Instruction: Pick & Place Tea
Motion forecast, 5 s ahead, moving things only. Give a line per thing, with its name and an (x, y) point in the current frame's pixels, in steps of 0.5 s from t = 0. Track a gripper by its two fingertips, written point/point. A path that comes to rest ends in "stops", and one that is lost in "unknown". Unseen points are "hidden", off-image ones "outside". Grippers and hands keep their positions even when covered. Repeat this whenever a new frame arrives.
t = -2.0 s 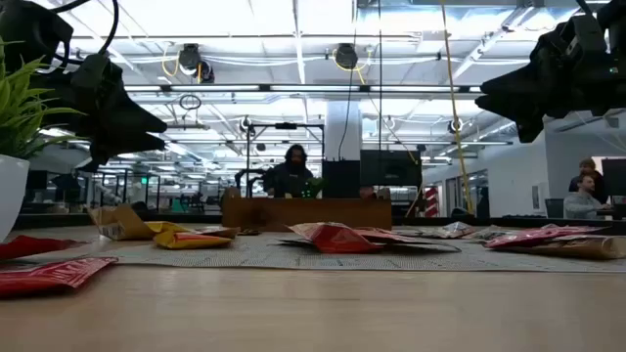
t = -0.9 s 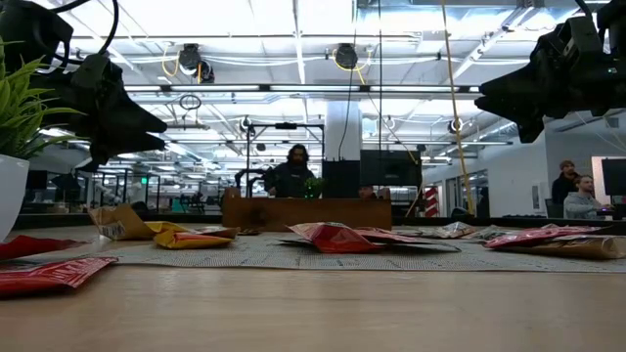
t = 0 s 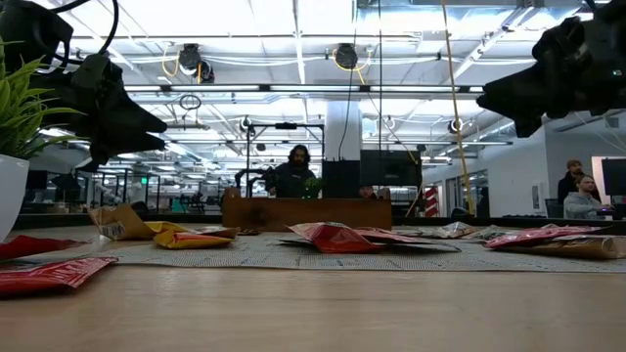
robot's right gripper: (481, 75)/(477, 85) (503, 12)/(489, 28) outside outside outside outside outside outside outside outside/(511, 1) (555, 49)/(519, 71)

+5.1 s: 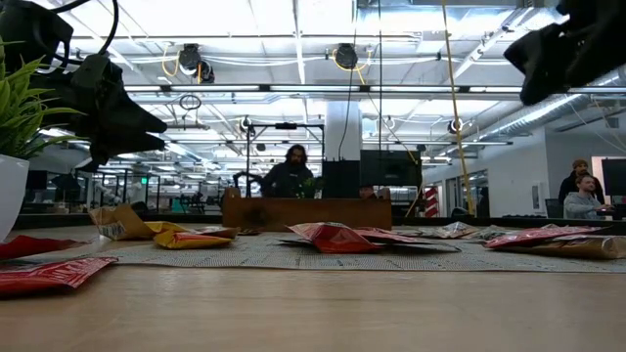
red strawberry tea packet: (541, 236) (541, 236) (541, 236) (538, 236) (528, 236) (520, 228) (518, 210) (532, 172) (517, 98) (496, 14) (475, 9)
robot's right gripper: (562, 65)/(522, 84) (615, 142)/(555, 141) (609, 199)/(551, 181) (624, 229)/(563, 207) (608, 232)/(575, 219) (592, 227)/(591, 227) (557, 165)/(557, 165) (534, 99)/(534, 99) (513, 21)/(513, 21) outside outside

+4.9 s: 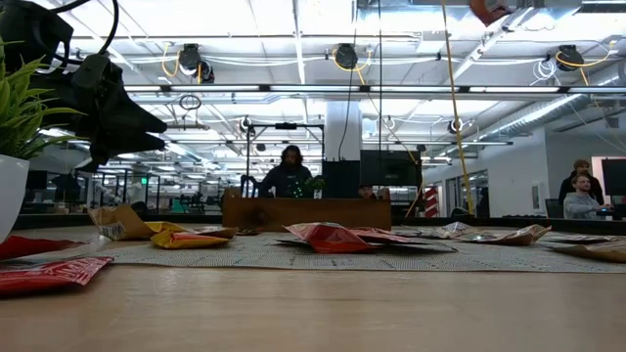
red strawberry tea packet: (489, 2) (418, 35) (445, 173) (456, 228) stops
robot's right gripper: outside outside (371, 38)/(371, 38) (366, 47)/(366, 47) (370, 46)/(370, 48) (389, 52)/(402, 73) (406, 47)/(413, 76) (434, 100)/(444, 124) (455, 127)/(467, 147) (460, 159)/(476, 179) (470, 182)/(491, 201)

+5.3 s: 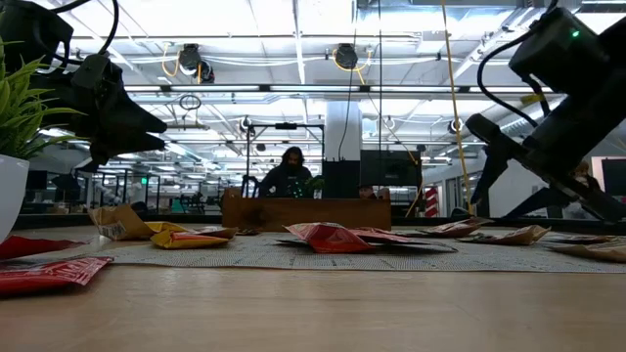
red strawberry tea packet: (456, 228) (453, 228) (450, 229) (445, 222) (430, 186) (420, 146) (423, 96) (427, 64) (406, 80) (380, 108) (361, 140)
robot's right gripper: (468, 191)/(489, 209) (456, 198)/(477, 214) (463, 206)/(471, 212) (464, 207)/(464, 207) (442, 167)/(442, 167) (429, 119)/(429, 119) (427, 71)/(427, 71) (431, 37)/(431, 37) (411, 62)/(411, 62) (380, 88)/(380, 88) (364, 127)/(364, 127)

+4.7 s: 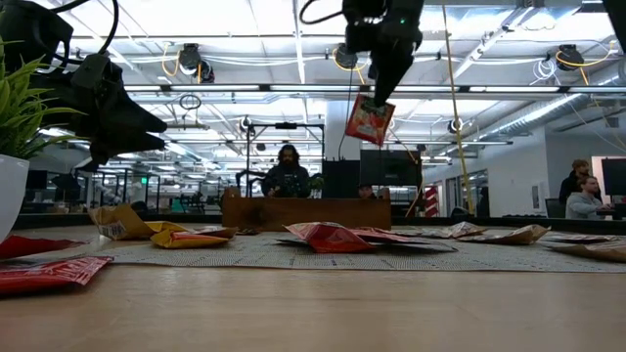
red strawberry tea packet: (370, 120) (356, 154) (357, 170) (358, 187) (358, 199) (357, 204) stops
robot's right gripper: (372, 103)/(372, 103) (359, 137)/(359, 137) (359, 157)/(359, 157) (361, 178)/(361, 178) (364, 180)/(363, 180) (366, 175)/(362, 172) (360, 112)/(360, 111) (369, 77)/(366, 80) (374, 51)/(369, 59) outside/(376, 15) outside/(402, 16)

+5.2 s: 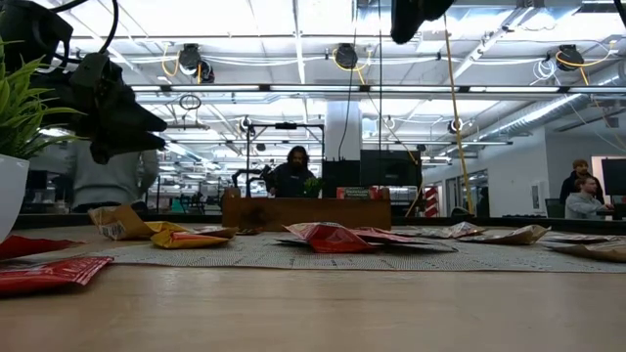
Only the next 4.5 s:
robot's right gripper: (420, 16)/(395, 36) (411, 93)/(386, 101) (430, 179)/(402, 172) (427, 225)/(398, 210) (415, 243)/(389, 222) (407, 249)/(384, 229) (400, 251)/(399, 251) (403, 242)/(402, 242) (402, 195)/(397, 193) (363, 161)/(387, 175)

